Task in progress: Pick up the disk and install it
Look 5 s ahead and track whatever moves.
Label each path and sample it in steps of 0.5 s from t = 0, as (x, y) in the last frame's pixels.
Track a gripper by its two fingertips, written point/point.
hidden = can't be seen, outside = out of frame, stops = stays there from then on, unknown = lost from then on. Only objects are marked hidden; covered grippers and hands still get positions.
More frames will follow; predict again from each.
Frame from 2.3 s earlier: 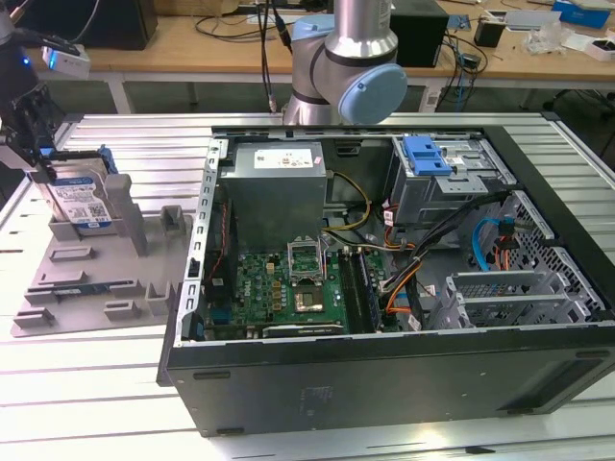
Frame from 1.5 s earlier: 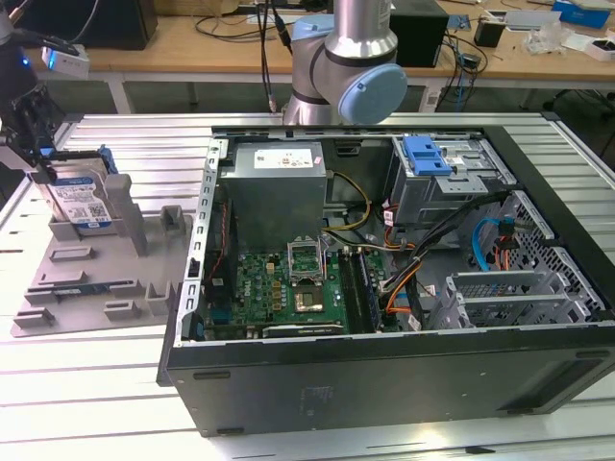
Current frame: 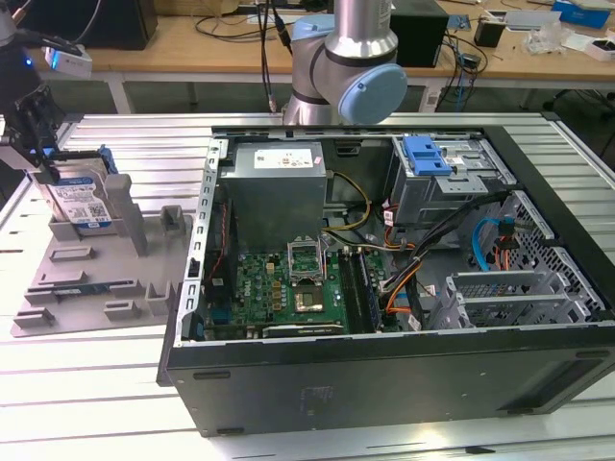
hard drive in blue caddy: (82, 195) (82, 195) (82, 195) (82, 195) (82, 195) (82, 195) (82, 195) (81, 194) (79, 191) (73, 179) (69, 169)
gripper: (58, 167)/(50, 183) (58, 167)/(50, 183) (58, 167)/(50, 183) (58, 167)/(50, 183) (58, 169)/(51, 182) (57, 170)/(51, 182) (57, 170)/(51, 182) (57, 170)/(51, 182) (55, 166)/(49, 179) (48, 153)/(41, 165) (41, 140)/(34, 152)

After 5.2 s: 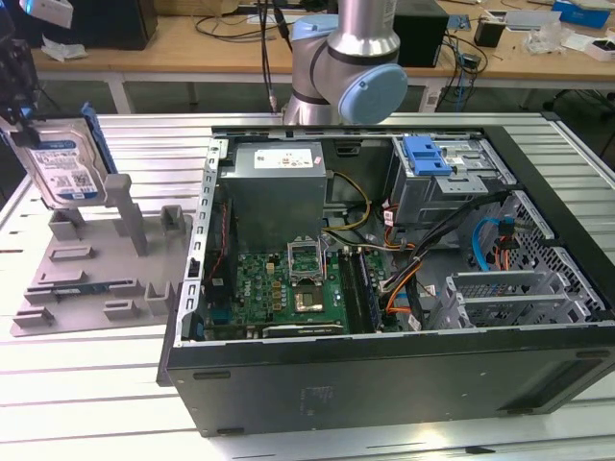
hard drive in blue caddy: (65, 162) (61, 152) (56, 140) (52, 127) (44, 107) (36, 85) (31, 72) (29, 64) (29, 64) (34, 65) (47, 67)
gripper: (37, 132)/(30, 144) (31, 119)/(23, 131) (25, 107)/(16, 118) (17, 89)/(8, 101) (8, 70)/outside outside outside outside outside outside (7, 27)/outside

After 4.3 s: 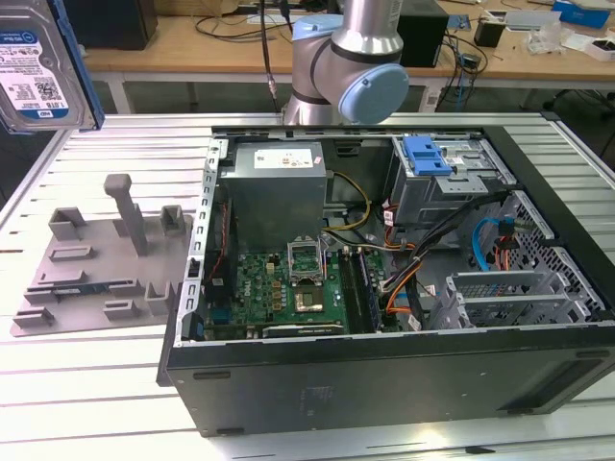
hard drive in blue caddy: (29, 64) (42, 66) (54, 68) (67, 70) (82, 72) (100, 74) (118, 77) (137, 80) (157, 83) (180, 86) (195, 90)
gripper: outside outside (15, 28)/(5, 38) (28, 29)/(18, 40) (45, 31)/(36, 42) (63, 33)/(55, 44) (89, 36)/(81, 47) (108, 39)/(102, 50) (129, 41)/(124, 53) (152, 44)/(148, 56) (167, 47)/(164, 59)

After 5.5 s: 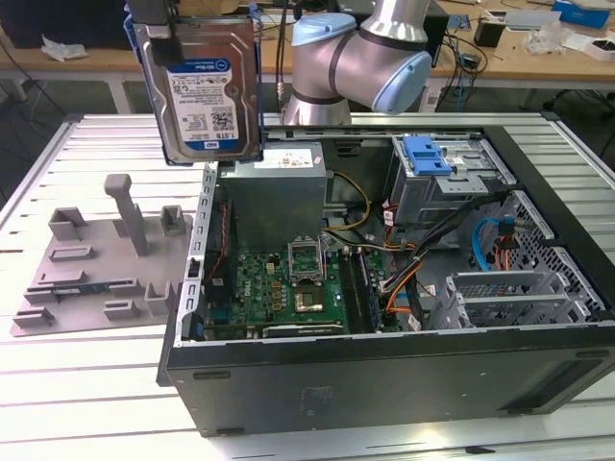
hard drive in blue caddy: (205, 93) (225, 101) (244, 110) (266, 118) (295, 129) (314, 138) (335, 147) (361, 159) (387, 171) (404, 178) (406, 180)
gripper: (176, 52)/(173, 65) (194, 60)/(192, 74) (214, 67)/(213, 81) (234, 73)/(234, 88) (260, 81)/(261, 97) (283, 90)/(286, 107) (307, 99)/(311, 117) (330, 108)/(336, 128) (358, 118)/(366, 139) (376, 127)/(385, 148) (376, 127)/(385, 148)

